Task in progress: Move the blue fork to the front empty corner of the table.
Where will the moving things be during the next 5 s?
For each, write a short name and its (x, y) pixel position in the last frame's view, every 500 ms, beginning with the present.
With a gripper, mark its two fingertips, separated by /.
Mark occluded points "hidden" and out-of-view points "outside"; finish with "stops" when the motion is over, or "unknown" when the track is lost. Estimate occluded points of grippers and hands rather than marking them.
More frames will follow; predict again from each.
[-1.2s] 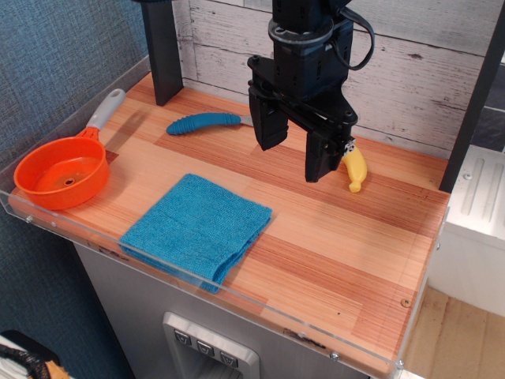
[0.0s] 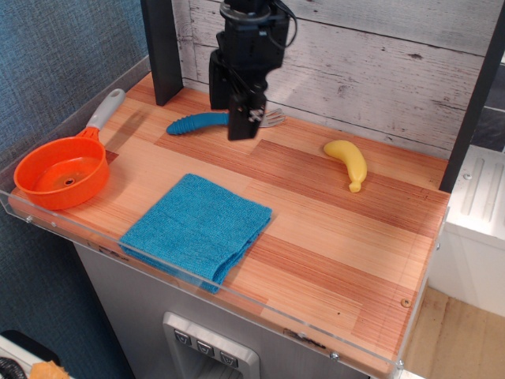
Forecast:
blue-handled fork: (225, 121) (225, 121) (225, 121) (224, 120) (224, 115) (224, 103) (237, 119) (272, 176) (307, 231) (321, 254) (325, 264)
black robot gripper: (219, 108)/(241, 139) (209, 105)/(226, 133) (198, 101)/(212, 126) (202, 113)/(211, 131) (203, 117)/(211, 130) (201, 107)/(213, 121) (210, 127)/(230, 140) (243, 188)/(271, 202) (277, 249)/(309, 262) (293, 274)/(328, 285) (298, 282)/(334, 294)

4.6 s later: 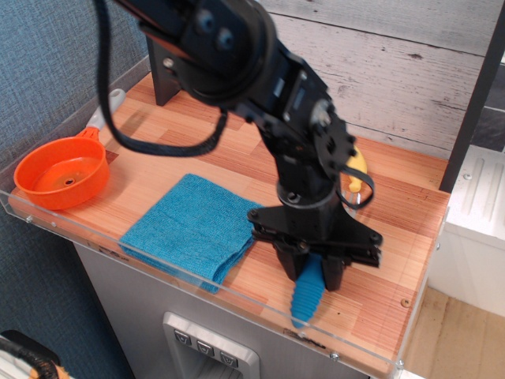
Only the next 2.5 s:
black robot gripper: (297, 279)/(332, 290) (299, 283)/(335, 295) (292, 281)/(346, 293) (285, 237)/(342, 251) (279, 193)/(338, 210) (272, 149)/(334, 168)

